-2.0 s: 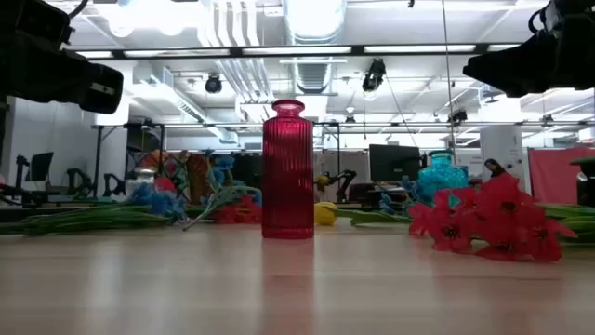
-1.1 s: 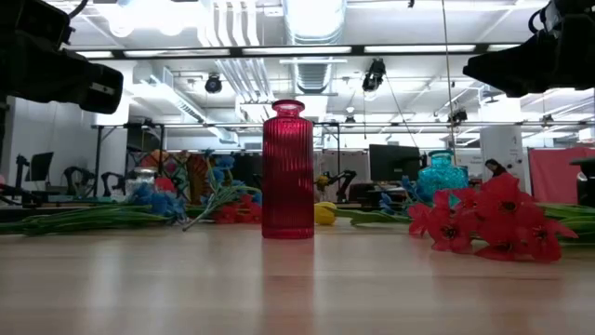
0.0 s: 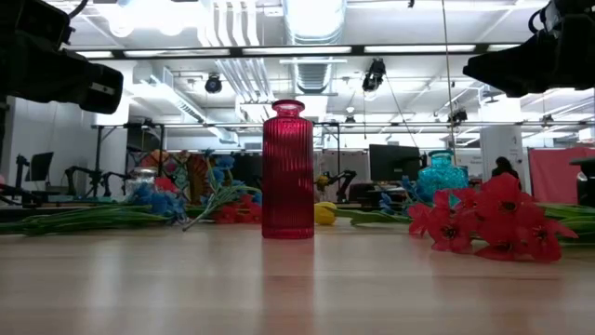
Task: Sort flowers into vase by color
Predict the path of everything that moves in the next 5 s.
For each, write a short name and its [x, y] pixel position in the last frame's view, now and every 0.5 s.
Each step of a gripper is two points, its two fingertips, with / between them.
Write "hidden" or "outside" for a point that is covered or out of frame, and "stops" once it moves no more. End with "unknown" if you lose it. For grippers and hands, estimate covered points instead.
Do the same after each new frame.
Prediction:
robot's left gripper: [93, 72]/[93, 72] [93, 72]/[93, 72] [93, 72]/[93, 72] outside outside [151, 22]/[151, 22] [167, 105]/[167, 105] [105, 162]/[105, 162] [79, 178]/[92, 180] [66, 211]/[83, 219] [70, 227]/[74, 229]
robot's right gripper: [466, 75]/[461, 79] [466, 75]/[461, 79] [466, 75]/[461, 79] [468, 45]/[462, 64] [468, 46]/[462, 66] [469, 50]/[461, 73] [454, 59]/[449, 83] [437, 68]/[438, 86] [429, 71]/[431, 88] stops

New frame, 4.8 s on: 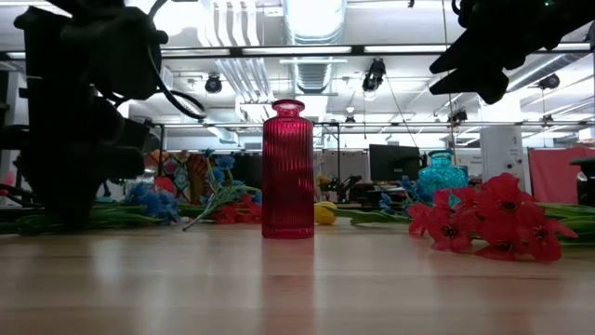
blue flower bunch: [95, 214] [98, 192] [132, 121] [181, 25] [178, 24] [161, 52] [155, 70] [156, 83] [158, 92] [158, 95] [158, 107]
robot's left gripper: [64, 224]/[75, 230] [75, 220]/[76, 220] [132, 125]/[132, 125] [192, 4]/[192, 3] [191, 5]/[191, 5] [162, 61]/[163, 61] [157, 79]/[157, 79] [159, 88]/[159, 88] [161, 97]/[161, 97] [160, 100]/[161, 100] [162, 108]/[163, 108]
robot's right gripper: [431, 71]/[432, 89] [431, 72]/[432, 89] [431, 72]/[432, 89] [429, 69]/[430, 87] [418, 59]/[418, 77] [408, 70]/[409, 86] [405, 67]/[406, 84] stops

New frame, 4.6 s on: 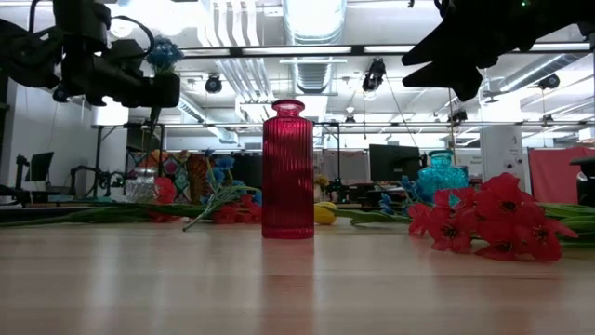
blue flower bunch: [158, 96] [158, 109] [159, 123] [160, 132] stops
robot's left gripper: [160, 100]/[161, 100] [161, 109]/[163, 109] [156, 118]/[166, 119] [148, 131]/[167, 134] [145, 126]/[166, 127] [158, 106]/[174, 100] [167, 81]/[172, 58] [179, 108]/[190, 87] [192, 106]/[205, 88] [184, 139]/[203, 126] [159, 149]/[177, 131]
robot's right gripper: [403, 64]/[404, 81] [403, 63]/[405, 81] [403, 64]/[404, 81] [403, 63]/[404, 81] [403, 63]/[404, 81] [397, 50]/[400, 69] [393, 22]/[397, 43] [406, 34]/[413, 51] [441, 93]/[454, 104] [487, 120]/[497, 128] [575, 102]/[574, 118]

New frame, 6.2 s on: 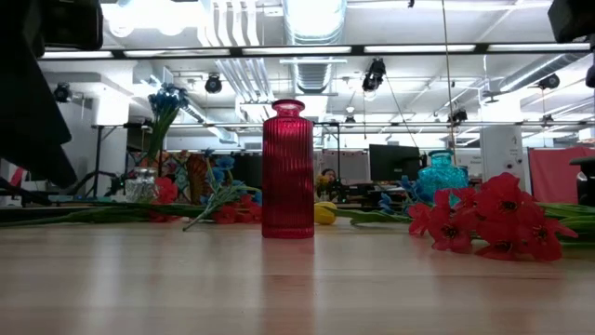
yellow tulip: [381, 216] [381, 216] [381, 216] [381, 216] [381, 216] [380, 209] [378, 201] [379, 103] [385, 44] [422, 56] [430, 68]
robot's left gripper: [73, 179]/[65, 145] [110, 143]/[95, 108] [160, 136]/[154, 121] [153, 111]/[149, 104] [158, 100]/[157, 92] [161, 96]/[162, 88] [163, 94]/[165, 86] [163, 93]/[166, 84] [163, 93]/[167, 84] [167, 89]/[173, 81] [168, 89]/[173, 81]
robot's right gripper: outside outside [546, 116]/[531, 121] [449, 133]/[454, 139] [396, 183]/[404, 181] [390, 223]/[396, 217] [381, 206]/[381, 205] [361, 102]/[361, 102] [373, 23]/[373, 23] [422, 43]/[422, 43] [432, 56]/[432, 56]

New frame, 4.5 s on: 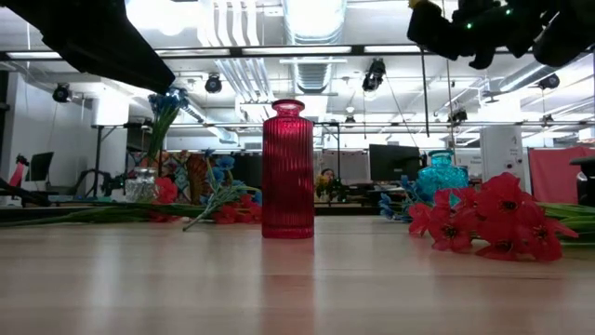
yellow tulip: [422, 56] [430, 68] [424, 87] [430, 99] [436, 110] [441, 121] [443, 129] stops
robot's left gripper: [167, 89]/[173, 81] [168, 89]/[173, 81] [168, 89]/[173, 81] [167, 89]/[173, 82] [167, 91]/[173, 81] [171, 76]/[181, 60] [144, 104]/[158, 91] [119, 137]/[114, 139] [144, 134]/[130, 139] [171, 141]/[165, 149] [129, 152]/[124, 157]
robot's right gripper: [422, 43]/[422, 43] [432, 56]/[432, 56] [426, 76]/[426, 76] [429, 89]/[432, 89] [429, 91]/[442, 92] [433, 91]/[451, 92] [436, 96]/[455, 98] [444, 115]/[463, 120] [445, 115]/[462, 124] [443, 104]/[456, 117] [485, 139]/[498, 151]

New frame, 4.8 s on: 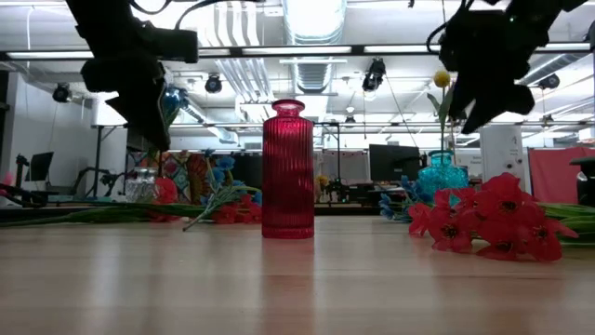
blue flower bunch: [450, 207] [450, 207] [450, 207] [450, 207] [450, 207] [450, 207] [419, 205] [385, 136] [363, 37] [350, 2] [342, 2]
robot's left gripper: [164, 144]/[162, 149] [121, 149]/[115, 155] [73, 150]/[65, 148] [91, 140]/[86, 136] [102, 136]/[100, 133] [121, 128]/[119, 123] [181, 73]/[162, 56] [225, 16]/outside outside outside outside
robot's right gripper: [452, 114]/[465, 129] outside [592, 145]/outside [531, 161]/[546, 167] [469, 191]/[484, 194] [445, 224]/[460, 223] [439, 221]/[440, 221] [409, 162]/[409, 162] [355, 14]/[355, 14] outside outside

